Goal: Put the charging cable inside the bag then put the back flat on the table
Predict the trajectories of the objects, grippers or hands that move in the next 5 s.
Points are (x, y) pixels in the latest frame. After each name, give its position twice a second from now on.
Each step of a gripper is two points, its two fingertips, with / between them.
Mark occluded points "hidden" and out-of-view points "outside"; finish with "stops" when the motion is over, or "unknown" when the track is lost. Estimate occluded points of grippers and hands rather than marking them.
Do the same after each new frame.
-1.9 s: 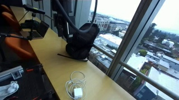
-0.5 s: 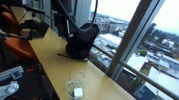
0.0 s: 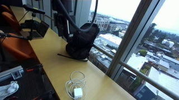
gripper: (69, 42)/(61, 37) (69, 42)/(61, 37) (69, 42)/(61, 37) (69, 42)/(61, 37) (69, 42)/(61, 37) (69, 42)/(60, 37) (82, 49)/(72, 44) (87, 70)/(78, 62) (90, 81)/(82, 71) (87, 88)/(79, 78) (80, 93)/(73, 82)

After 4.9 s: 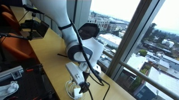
gripper: (80, 93)/(73, 82) (82, 92)/(76, 82) (85, 95)/(79, 86) (85, 97)/(80, 87) (82, 96)/(77, 87) (79, 97)/(74, 87) (83, 94)/(78, 84) (83, 95)/(78, 85) (82, 99)/(77, 88) (82, 98)/(77, 88) (83, 95)/(78, 85)

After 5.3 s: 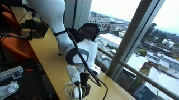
white charger with cable: (76, 89) (76, 89) (76, 89) (76, 89) (76, 90) (76, 90) (80, 85) (85, 74) (86, 58) (80, 38) (73, 20)
gripper: (83, 97)/(78, 87) outside/(77, 89) (83, 95)/(78, 86) (83, 96)/(78, 86) (83, 98)/(78, 89) (82, 97)/(78, 91) (87, 90)/(83, 84) (94, 69)/(89, 65) (96, 47)/(90, 44) (93, 15)/(87, 15) outside

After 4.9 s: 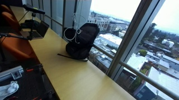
white charger with cable: (76, 24) (65, 9) (72, 7) (76, 10) (78, 12) (81, 15) hidden hidden hidden hidden hidden
gripper: outside outside outside outside outside outside (90, 5)/(84, 6) (88, 8)/(80, 10) (86, 10)/(77, 11) (79, 16)/(68, 16) (70, 27)/(59, 28)

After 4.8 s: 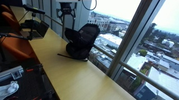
black backpack: (82, 42) (82, 42) (82, 42) (82, 42) (82, 42) (82, 42) (82, 44) (81, 48) (81, 51) (80, 50) (77, 49)
gripper: (73, 23)/(62, 23) (67, 28)/(58, 30) (67, 25)/(59, 29) (69, 27)/(63, 31) (72, 32)/(67, 35) (75, 36)/(74, 36) (82, 39)/(81, 39) (83, 36)/(82, 36) (82, 33)/(81, 33) (81, 27)/(80, 27) (75, 18)/(74, 19)

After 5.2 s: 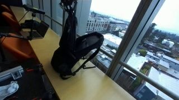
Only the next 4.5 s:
black backpack: (73, 48) (65, 40) (63, 30) (66, 35) (69, 39) (65, 38) (57, 34) (57, 34) (62, 39) (68, 51)
gripper: (72, 17)/(71, 17) (64, 10)/(63, 10) outside (65, 13)/(64, 13) (68, 15)/(67, 15) (66, 12)/(65, 12) (55, 8)/(54, 8) (58, 10)/(58, 10) (66, 14)/(65, 14) (74, 15)/(72, 16)

